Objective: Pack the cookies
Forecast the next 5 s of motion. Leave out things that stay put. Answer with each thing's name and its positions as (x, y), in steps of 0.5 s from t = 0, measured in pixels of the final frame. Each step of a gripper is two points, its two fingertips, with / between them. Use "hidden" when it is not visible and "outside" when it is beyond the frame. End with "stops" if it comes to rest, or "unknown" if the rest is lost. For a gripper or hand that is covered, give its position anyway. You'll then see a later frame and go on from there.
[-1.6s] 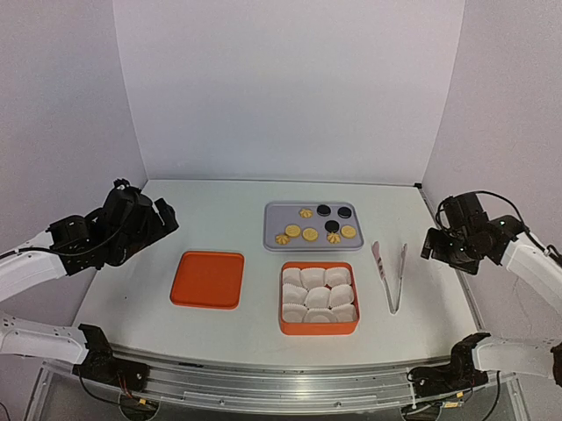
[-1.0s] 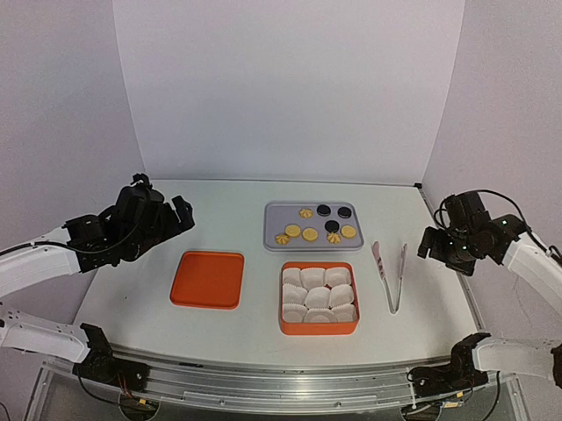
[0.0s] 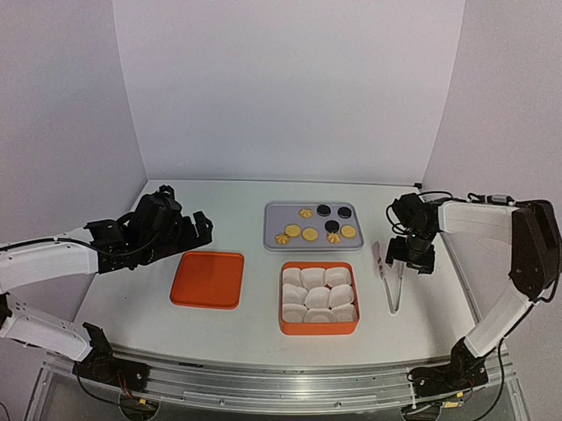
pink-tipped metal tongs: (391, 275) (391, 275) (391, 275) (390, 272) (376, 254) (321, 225) (299, 225) (295, 222) (293, 217) (289, 211) (283, 208)
robot's left gripper: (177, 237)/(210, 226) (175, 238)/(208, 226) (176, 238)/(208, 226) (187, 240)/(219, 229) (214, 231)/(243, 224) (288, 218)/(300, 214) (298, 215)/(303, 212) (304, 206)/(305, 206) (303, 202)/(304, 202) (299, 194)/(299, 194) (292, 191)/(292, 191)
robot's right gripper: (392, 264)/(419, 271) (391, 260)/(416, 269) (395, 267)/(414, 273) (398, 274)/(404, 275) (398, 253)/(398, 254) (322, 229)/(322, 229) (303, 233)/(303, 234) (294, 218)/(308, 233) (302, 228)/(308, 239) (291, 235)/(298, 245) (278, 225)/(281, 235)

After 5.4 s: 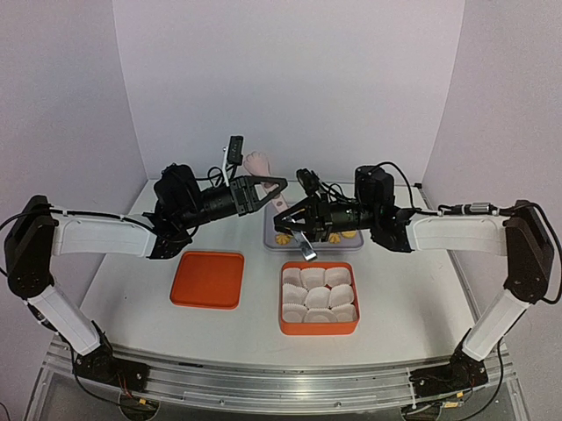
pink-tipped metal tongs: (278, 202) (296, 203) (325, 211) (344, 214) (342, 217) (338, 218) (338, 218) (345, 208) (348, 216) (350, 256) (363, 268)
black sandwich cookie: hidden hidden hidden (323, 210) (323, 210) (323, 210) (323, 208) (326, 196) (321, 203) (306, 239) hidden
robot's left gripper: (285, 183)/(285, 183) (275, 191)/(283, 191) (223, 197)/(246, 189) (196, 225)/(228, 213) (200, 220)/(234, 208) (200, 221)/(233, 209) (199, 222)/(232, 210) (201, 221)/(234, 209) (206, 223)/(239, 211) (207, 228)/(239, 217) (206, 232)/(238, 220)
robot's right gripper: (276, 220)/(278, 226) (278, 214)/(279, 219) (322, 222)/(328, 226) (351, 231)/(359, 229) (345, 228)/(354, 226) (342, 228)/(352, 225) (341, 229)/(349, 227) (345, 223)/(350, 221) (353, 236)/(356, 234) (358, 276)/(361, 274) (373, 285)/(377, 283)

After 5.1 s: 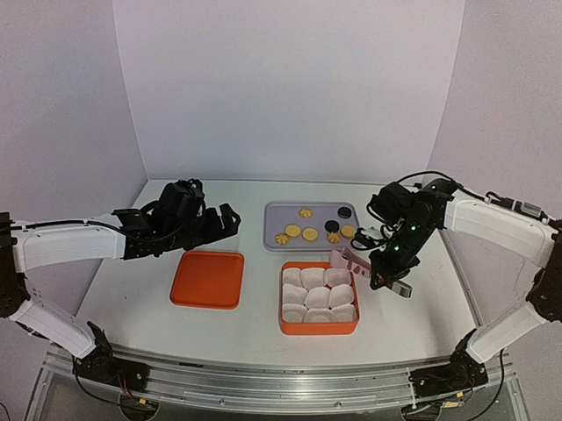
pink-tipped metal tongs: (366, 270) (361, 278) (361, 282) (361, 283) (359, 282) (358, 280) (357, 271) (350, 246) (344, 225) stops
robot's right gripper: (373, 286)/(376, 285) (369, 295)/(373, 293) (370, 298)/(374, 296) (369, 298)/(373, 295) (364, 297)/(373, 292) (363, 294)/(374, 289) (362, 284)/(372, 280) (357, 259)/(367, 255) (348, 236)/(358, 234) (346, 234)/(357, 231) (348, 239)/(359, 236)

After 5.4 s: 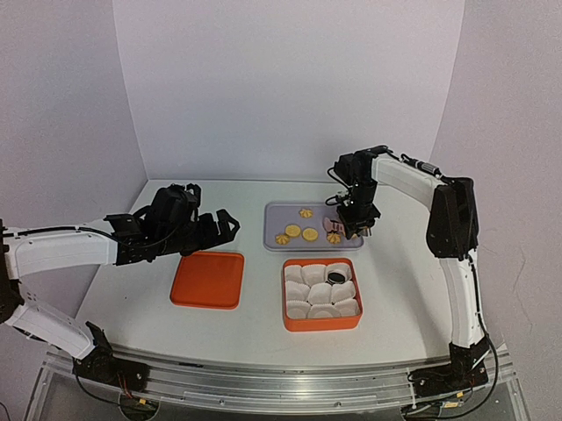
pink-tipped metal tongs: (345, 226) (346, 223) (346, 246) (340, 267) (337, 271) (336, 273) (337, 273) (337, 273) (337, 273) (338, 240) (352, 212)
black sandwich cookie: (332, 226) (329, 219) (322, 242) hidden hidden hidden hidden hidden (313, 275) stops
robot's right gripper: (349, 237)/(357, 235) (349, 235)/(355, 234) (351, 262)/(357, 259) (348, 281)/(353, 279) (343, 285)/(349, 282) (344, 285)/(350, 282) (345, 287)/(351, 283) (344, 287)/(353, 282) (344, 287)/(353, 281) (343, 258)/(352, 253) (355, 221)/(365, 218)

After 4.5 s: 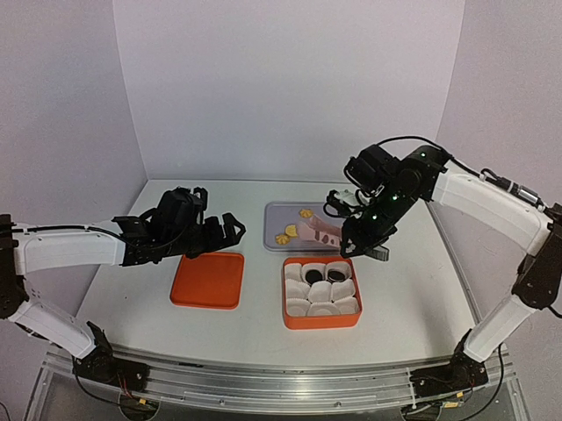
pink-tipped metal tongs: (338, 238) (353, 210) (352, 216) (354, 218) (352, 218) (353, 219) (349, 227) (343, 238) (337, 249) (328, 265) (325, 273)
black sandwich cookie: (344, 212) (344, 212) (344, 212) (344, 212) (344, 212) (345, 212) (333, 218) (316, 227) (299, 236) (291, 256) (291, 265)
robot's right gripper: (343, 254)/(352, 249) (356, 222)/(366, 219) (356, 227)/(366, 224) (357, 230)/(367, 227) (355, 230)/(365, 228) (355, 230)/(364, 229) (355, 229)/(360, 229) (360, 226)/(365, 226) (346, 266)/(349, 266) (336, 282)/(338, 282) (333, 287)/(336, 287)

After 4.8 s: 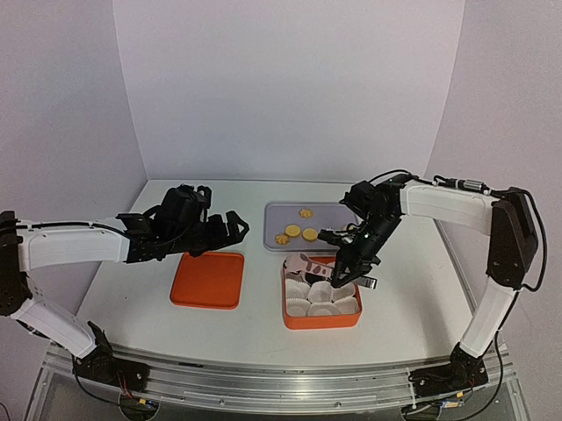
pink-tipped metal tongs: (326, 271) (325, 275) (326, 276) (326, 276) (324, 277) (323, 278) (324, 271) (327, 244) (330, 227) (330, 232) (329, 235)
black sandwich cookie: (291, 263) (292, 269) (294, 270) (295, 270) (295, 272) stops
robot's right gripper: (334, 285)/(337, 285) (332, 289)/(335, 289) (332, 289)/(335, 289) (332, 290)/(335, 289) (330, 291)/(336, 290) (329, 291)/(338, 289) (329, 287)/(337, 286) (335, 265)/(342, 264) (330, 237)/(338, 235) (335, 244)/(344, 241) (333, 249)/(342, 245)

